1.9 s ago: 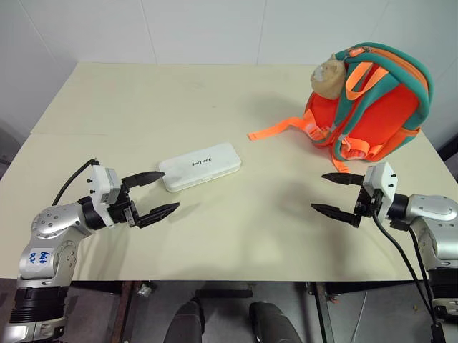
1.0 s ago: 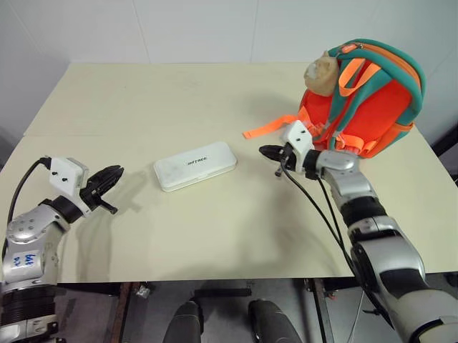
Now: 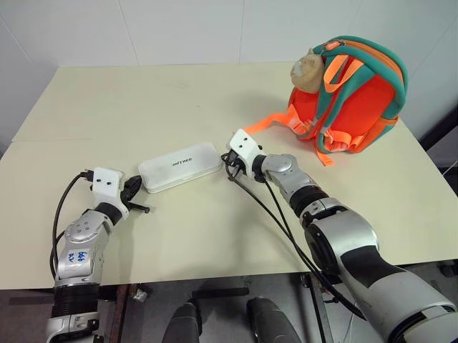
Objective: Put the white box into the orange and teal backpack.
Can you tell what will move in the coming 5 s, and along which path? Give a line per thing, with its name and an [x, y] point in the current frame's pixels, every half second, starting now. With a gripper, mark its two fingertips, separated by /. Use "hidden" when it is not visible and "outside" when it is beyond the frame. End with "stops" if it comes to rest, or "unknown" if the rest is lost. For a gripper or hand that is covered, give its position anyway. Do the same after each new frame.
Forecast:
white box: [180, 167] [187, 173] [193, 176] [196, 177] [200, 181] [226, 198] [237, 201] [240, 202] [241, 202] [245, 203] [247, 203]
orange and teal backpack: [349, 96] [351, 97] [351, 97] [349, 96] [354, 98] [359, 100] [359, 100] [359, 100] [363, 99] [371, 102] [373, 102]
tan plush keychain: [308, 72] [311, 74] [310, 74] [308, 73] [312, 74] [318, 76] [318, 76] [318, 76] [322, 75] [330, 77] [332, 77]
left gripper: [140, 176]/[142, 178] [147, 188]/[150, 190] [144, 181]/[146, 183] [153, 180]/[155, 182] [157, 188]/[160, 190] [180, 200]/[182, 203] [192, 204]/[193, 207] [167, 196]/[179, 204] [180, 197]/[188, 198] [195, 202]/[203, 202] [208, 204]/[219, 202]
right gripper: [223, 155]/[221, 157] [229, 169]/[228, 171] [235, 165]/[234, 167] [238, 165]/[236, 167] [243, 174]/[241, 177] [272, 199]/[270, 202] [282, 199]/[281, 202] [311, 192]/[303, 204] [302, 182]/[289, 194] [291, 194]/[277, 206] [290, 199]/[274, 212]

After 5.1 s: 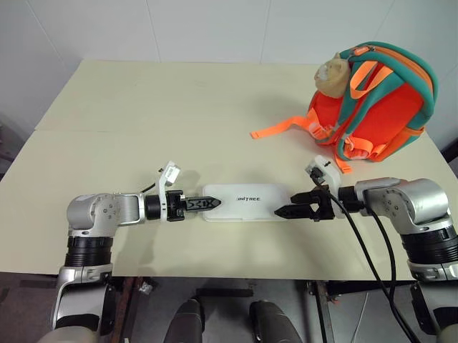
white box: [247, 203] [248, 208] [246, 201] [218, 193] [213, 194] [208, 196] [210, 194] [208, 190] [188, 170] [168, 170] [149, 109]
orange and teal backpack: [373, 102] [369, 101] [369, 101] [367, 99] [362, 99] [356, 98] [357, 97] [347, 94] [294, 117] [283, 164] [288, 164]
tan plush keychain: [332, 77] [328, 76] [328, 76] [326, 75] [319, 73] [312, 70] [314, 70] [303, 70] [247, 96] [248, 156] [250, 163]
left gripper: [210, 204]/[222, 202] [222, 214]/[228, 215] [216, 209]/[223, 210] [195, 207]/[199, 207] [191, 210]/[195, 209] [187, 213]/[191, 212] [189, 212]/[193, 211] [188, 207]/[192, 207] [172, 188]/[175, 186] [155, 191]/[158, 189] [132, 156]/[133, 152]
right gripper: [290, 199]/[274, 212] [291, 201]/[276, 217] [296, 193]/[284, 207] [351, 131]/[347, 131] [351, 124]/[338, 127] [351, 116]/[330, 123] [325, 111]/[299, 114] [299, 113]/[293, 111] [267, 141]/[260, 138] [294, 204]/[288, 204] [288, 202]/[282, 202]

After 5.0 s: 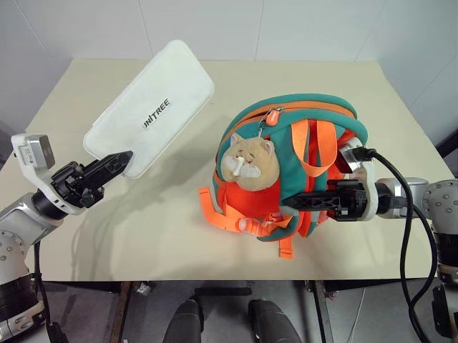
white box: [149, 109] [186, 108] [203, 104] [201, 141] [189, 152] [209, 140] [194, 141] [188, 143] [193, 131] [201, 112] [205, 102]
orange and teal backpack: [288, 164] [295, 177] [295, 175] [293, 174] [291, 172] [290, 171] [288, 166] [288, 165] [291, 162] [296, 157] [300, 151]
tan plush keychain: [250, 163] [276, 199] [278, 199] [276, 200] [273, 199] [272, 196] [263, 183] [258, 181] [254, 170] [253, 155] [261, 143]
left gripper: [132, 156]/[133, 152] [150, 156]/[154, 155] [153, 154]/[160, 158] [156, 163]/[164, 179] [151, 169]/[157, 188] [162, 166]/[171, 186] [154, 162]/[161, 181] [153, 158]/[158, 178] [159, 140]/[162, 160] [165, 119]/[167, 137] [170, 113]/[172, 130]
right gripper: [288, 202]/[282, 202] [307, 207]/[302, 209] [306, 202]/[301, 204] [301, 200]/[296, 202] [298, 200]/[293, 202] [298, 199]/[293, 202] [297, 199]/[292, 200] [297, 201]/[292, 201] [298, 202]/[292, 203] [300, 203]/[295, 204] [308, 200]/[302, 200]

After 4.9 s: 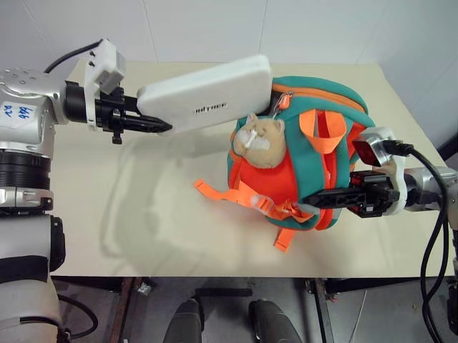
white box: [205, 97] [203, 121] [244, 140] [279, 157] hidden hidden hidden hidden hidden hidden hidden
orange and teal backpack: [300, 151] [302, 154] [304, 159] [305, 163] stops
tan plush keychain: [260, 142] [264, 144] [260, 151] [258, 157] [256, 158] [255, 155] [254, 155] [254, 157] stops
left gripper: [170, 110]/[172, 127] [170, 126]/[170, 143] [216, 137]/[213, 153] [255, 148]/[248, 164] [232, 125]/[228, 152] [210, 129]/[209, 151] [229, 143]/[228, 146] [222, 139]/[222, 146] [216, 135]/[216, 146] [217, 137]/[217, 161] [239, 135]/[241, 178]
right gripper: [308, 200]/[302, 200] [308, 200]/[303, 199] [304, 206]/[298, 206] [298, 211]/[293, 212] [296, 209]/[291, 210] [293, 207]/[287, 208] stops

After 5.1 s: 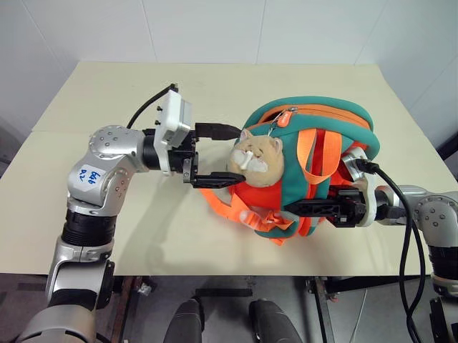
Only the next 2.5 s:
orange and teal backpack: [302, 165] [302, 165] [299, 165] [299, 166] [303, 156] [304, 158]
tan plush keychain: [256, 159] [259, 159] [216, 131] [211, 170] [214, 180] [220, 162]
left gripper: [243, 133]/[246, 179] [252, 146]/[253, 172] [209, 123]/[211, 136] [208, 162]/[209, 171] [210, 171]/[212, 187] [183, 172]/[188, 207]
right gripper: [289, 207]/[283, 208] [288, 209]/[283, 209] [288, 209]/[283, 209] [290, 211]/[284, 211] [287, 189]/[281, 188] [342, 172]/[327, 202]

